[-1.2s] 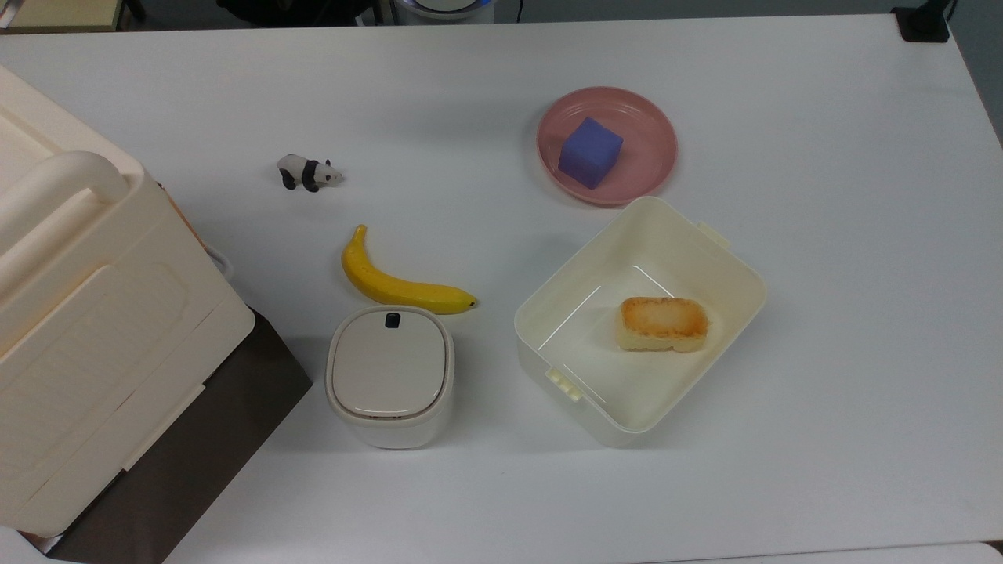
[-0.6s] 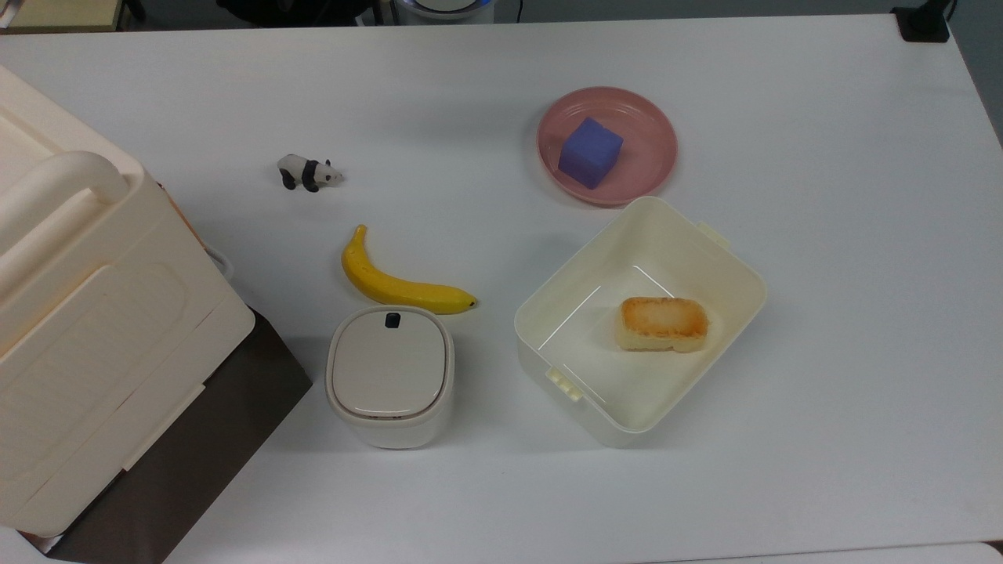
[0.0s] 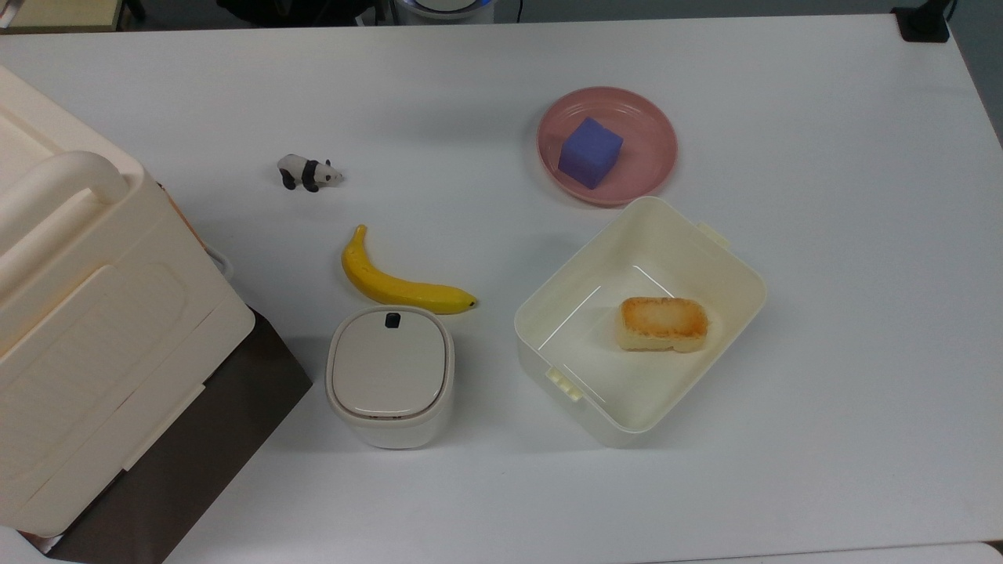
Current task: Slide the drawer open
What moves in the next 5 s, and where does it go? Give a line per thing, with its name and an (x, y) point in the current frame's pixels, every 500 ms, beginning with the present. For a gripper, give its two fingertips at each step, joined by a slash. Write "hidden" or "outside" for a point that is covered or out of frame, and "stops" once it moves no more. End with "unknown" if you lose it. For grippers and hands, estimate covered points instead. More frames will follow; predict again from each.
gripper: (289, 9)/(376, 13) outside outside (231, 2)/outside (223, 96)/(285, 57) (213, 171)/(272, 133) (209, 176)/(279, 149) (191, 184)/(247, 142) (166, 206)/(219, 162) (158, 230)/(208, 185) (167, 237)/(215, 191)

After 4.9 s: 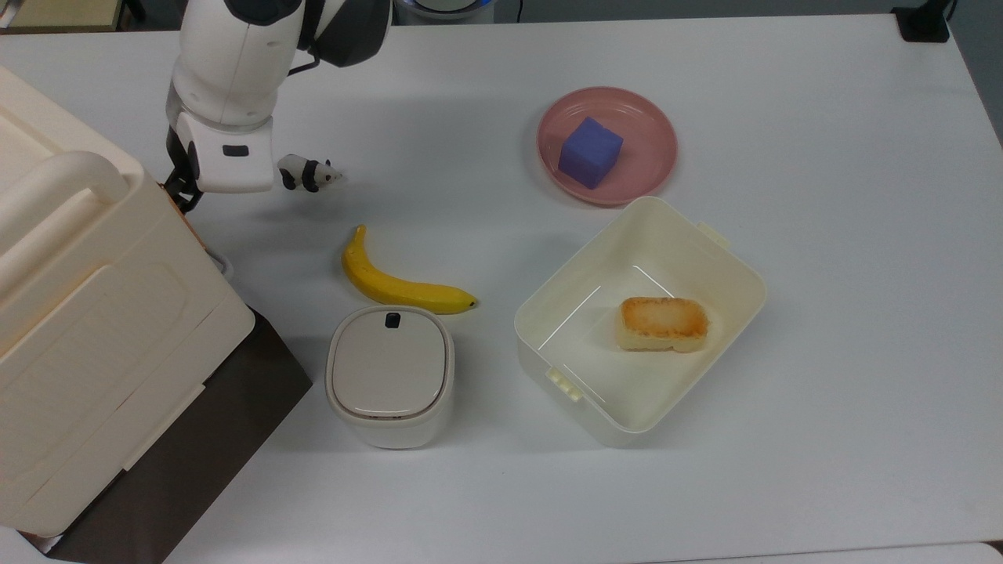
wooden drawer with white handle: (77, 307) (80, 304) (96, 292) (117, 277) (133, 263) (152, 249) (156, 246) stops
gripper: (163, 236)/(212, 190) (186, 242)/(231, 195) (205, 236)/(251, 189) (241, 230)/(286, 183) (260, 220)/(306, 172) (279, 200)/(323, 151) (289, 190)/(338, 142) (279, 141)/(351, 110) (286, 69)/(372, 87) (245, 4)/(328, 24) (256, 2)/(337, 23)

